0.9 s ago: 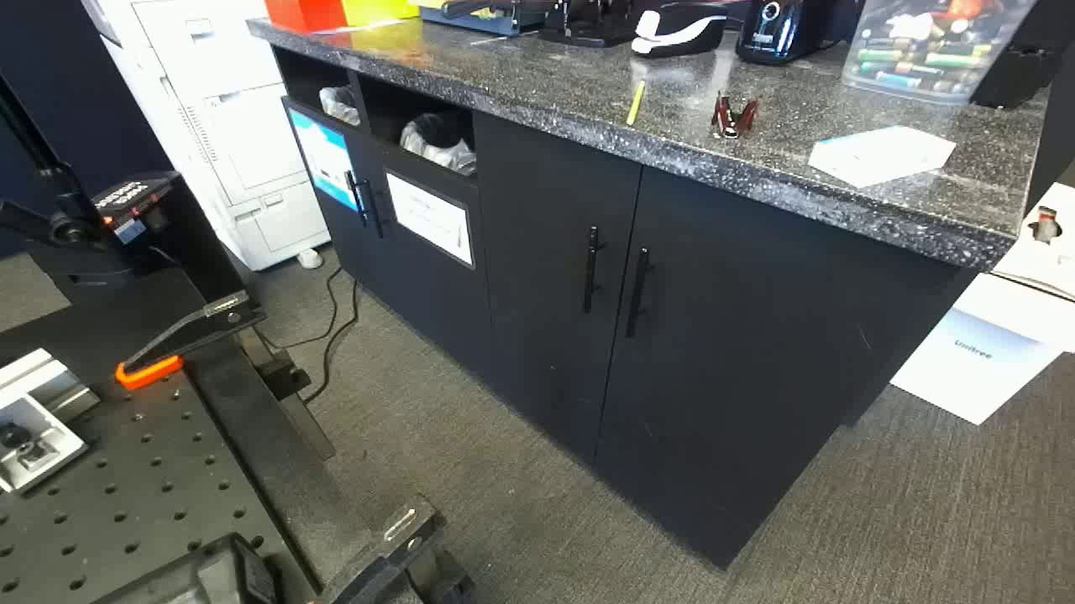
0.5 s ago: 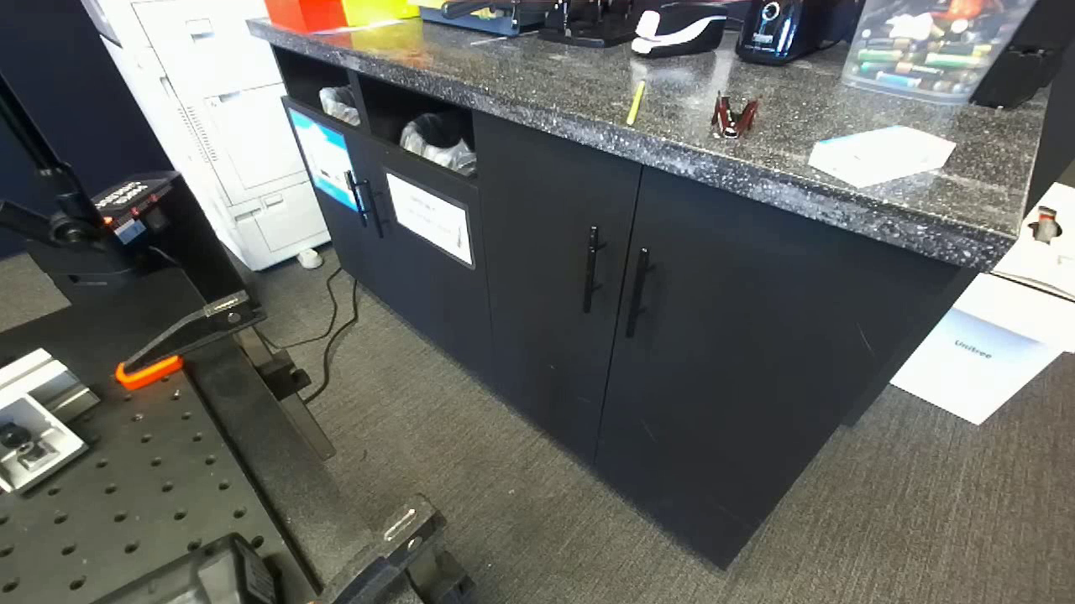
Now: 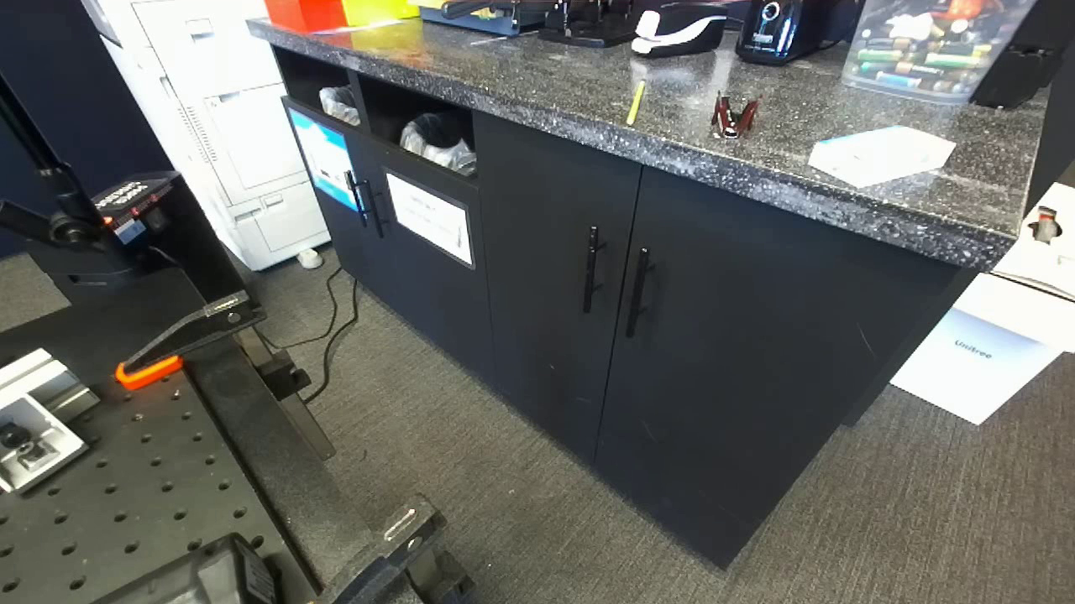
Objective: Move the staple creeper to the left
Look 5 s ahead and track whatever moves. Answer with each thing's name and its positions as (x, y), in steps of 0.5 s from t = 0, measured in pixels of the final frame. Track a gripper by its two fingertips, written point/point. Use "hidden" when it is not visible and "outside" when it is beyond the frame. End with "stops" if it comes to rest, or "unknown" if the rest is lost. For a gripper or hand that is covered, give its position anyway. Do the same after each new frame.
dark red staple remover: (732, 117) (732, 117) (732, 117) (732, 117) (732, 117) (732, 117) (732, 117) (679, 89) (618, 57) (561, 30) (560, 73)
black robot gripper: outside outside outside (700, 55)/(801, 70) (703, 88)/(797, 105) (698, 113)/(784, 131) (710, 129)/(755, 138) (663, 102)/(695, 110) (606, 69)/(630, 76) (552, 42)/(569, 47) (549, 81)/(570, 86)

